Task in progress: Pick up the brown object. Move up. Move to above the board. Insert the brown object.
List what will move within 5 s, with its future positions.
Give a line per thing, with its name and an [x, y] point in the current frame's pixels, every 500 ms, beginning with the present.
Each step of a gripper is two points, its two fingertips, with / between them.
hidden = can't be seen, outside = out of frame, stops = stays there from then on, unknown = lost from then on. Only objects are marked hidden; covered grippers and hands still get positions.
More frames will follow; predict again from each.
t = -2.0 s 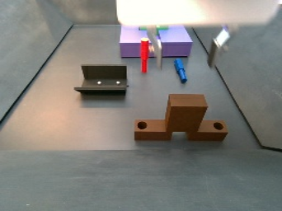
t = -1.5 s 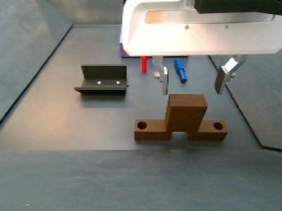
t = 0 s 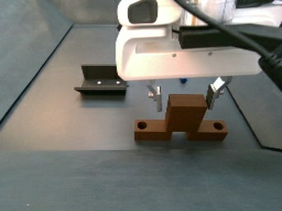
brown T-shaped block: [183, 120] [183, 120] [183, 119] [185, 117] [187, 116] [190, 118] [195, 99] [200, 48] [204, 2] hidden hidden
gripper: [159, 107]/[206, 106] [160, 113]/[205, 111] [168, 114]/[196, 113] [173, 112]/[193, 111] [176, 111]/[195, 110] [179, 111]/[199, 111] [183, 93]/[205, 92] [206, 2]/[240, 1] outside outside outside

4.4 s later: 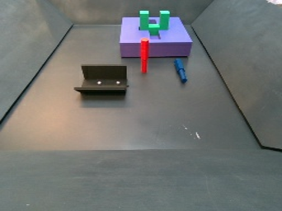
brown T-shaped block: hidden hidden hidden hidden hidden [154, 0] [152, 0] [150, 0] [149, 0] [152, 2] [155, 7]

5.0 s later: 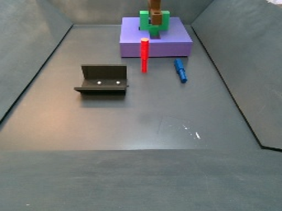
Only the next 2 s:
brown T-shaped block: [155, 7] [156, 11] [156, 14] [154, 19] [155, 22]
gripper: outside outside/[156, 1] outside/[155, 3] [152, 5]/[153, 8] [153, 10]/[153, 13]

